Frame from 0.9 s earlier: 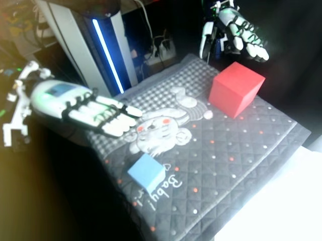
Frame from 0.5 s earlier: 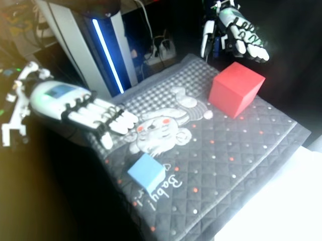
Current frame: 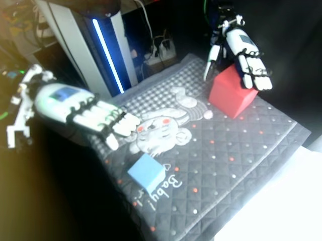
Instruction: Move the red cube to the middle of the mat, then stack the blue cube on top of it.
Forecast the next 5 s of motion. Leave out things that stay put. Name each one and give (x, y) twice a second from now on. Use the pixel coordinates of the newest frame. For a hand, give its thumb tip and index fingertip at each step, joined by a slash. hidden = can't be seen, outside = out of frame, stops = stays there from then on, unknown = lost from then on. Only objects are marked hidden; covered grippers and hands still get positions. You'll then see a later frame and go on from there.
red cube: (236, 89) (230, 86) (214, 95) (198, 104) (189, 109) stops
light blue cube: (147, 173) (147, 173) (147, 173) (147, 173) (147, 173) (147, 173) (147, 173) hidden (139, 152) (154, 131) (170, 109)
left robot hand: (105, 119)/(139, 122) (106, 122)/(139, 126) (106, 123)/(139, 127) (106, 125)/(139, 128) (110, 129)/(143, 133) (118, 139)/(153, 144) (126, 148)/(163, 154) (136, 162)/(176, 169) (128, 141)/(160, 138) (144, 120)/(174, 117) (159, 100)/(189, 96)
right robot hand: (205, 80)/(249, 88) (209, 82)/(245, 95) (196, 84)/(222, 102) (182, 86)/(200, 110) (177, 83)/(197, 105) (185, 74)/(222, 84) (193, 64)/(247, 63) (200, 62)/(253, 57) (202, 61)/(255, 54) (203, 62)/(257, 54) (205, 62)/(259, 54)

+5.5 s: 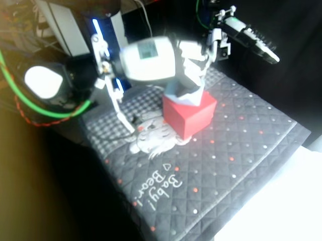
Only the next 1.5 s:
light blue cube: (185, 88) (191, 87) stops
left robot hand: (175, 79)/(203, 74) (176, 76)/(221, 69) (169, 73)/(222, 67) (123, 93)/(170, 84)
right robot hand: (207, 63)/(262, 53) (207, 59)/(264, 55) (207, 59)/(265, 55) (206, 60)/(267, 46)

